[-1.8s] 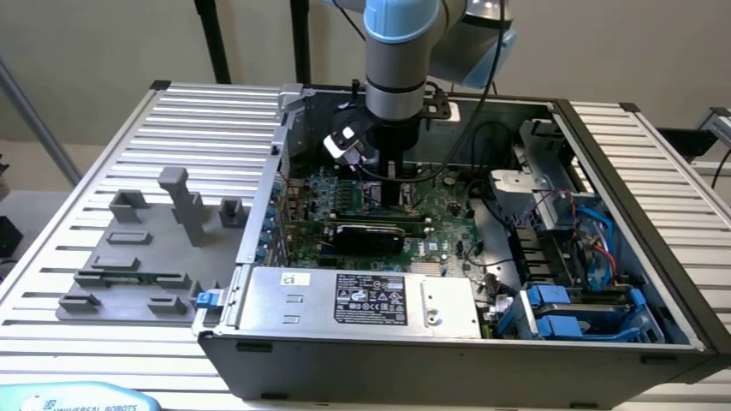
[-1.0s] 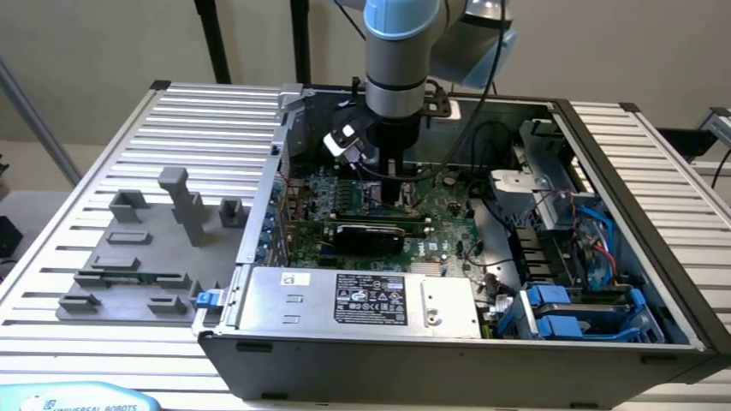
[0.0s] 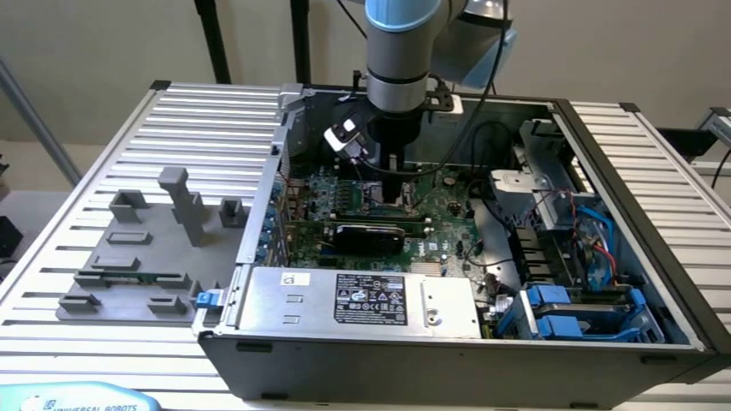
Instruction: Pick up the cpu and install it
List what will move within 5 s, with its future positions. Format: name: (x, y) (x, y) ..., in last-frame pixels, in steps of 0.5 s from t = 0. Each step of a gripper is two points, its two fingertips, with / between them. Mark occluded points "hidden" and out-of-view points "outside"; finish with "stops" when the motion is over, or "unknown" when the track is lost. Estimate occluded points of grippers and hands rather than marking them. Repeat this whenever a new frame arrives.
gripper: (389, 202)/(388, 177) (390, 201)/(389, 175) (390, 200)/(389, 174) (390, 199)/(389, 173) (390, 195)/(389, 179) (389, 191)/(389, 185) (389, 189)/(389, 189) (388, 190)/(388, 190) (385, 190)/(385, 190) (376, 191)/(376, 191) (370, 192)/(370, 192)

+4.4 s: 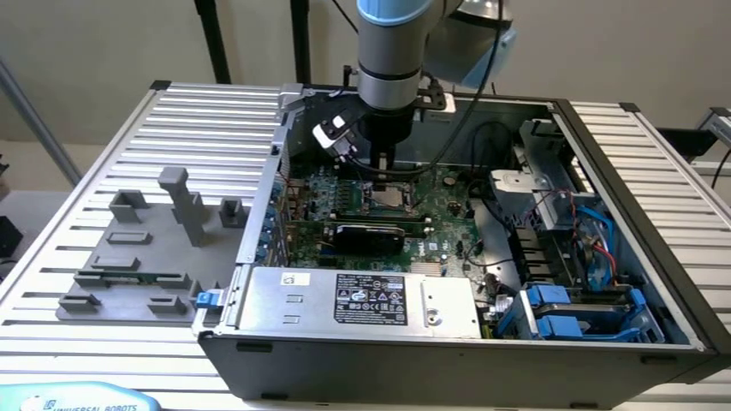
gripper: (378, 191)/(378, 190) (371, 192)/(371, 192) (367, 194)/(367, 193) (365, 195)/(365, 195) (363, 196)/(363, 196) (364, 196)/(364, 196) stops

